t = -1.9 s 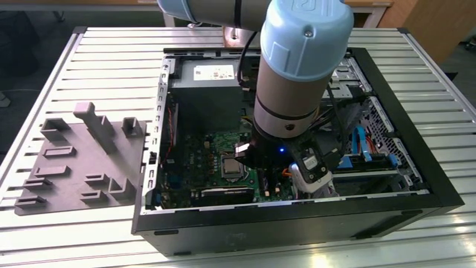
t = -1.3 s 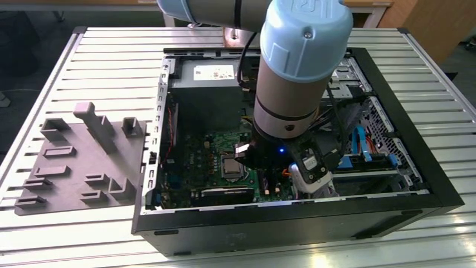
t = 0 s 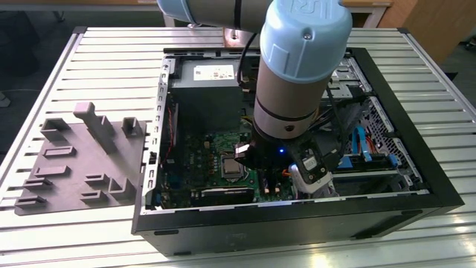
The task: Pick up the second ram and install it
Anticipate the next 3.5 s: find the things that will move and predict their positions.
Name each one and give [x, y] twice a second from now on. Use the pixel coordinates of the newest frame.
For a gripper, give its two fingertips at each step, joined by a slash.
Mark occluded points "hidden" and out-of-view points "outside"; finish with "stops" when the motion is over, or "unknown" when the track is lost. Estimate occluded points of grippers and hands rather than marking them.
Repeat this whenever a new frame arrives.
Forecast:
gripper: [267, 176]/[267, 176] [268, 174]/[267, 174] [269, 170]/[268, 170] [269, 169]/[269, 169] [269, 168]/[268, 168] [268, 165]/[268, 165] [268, 162]/[267, 162] [267, 159]/[267, 159]

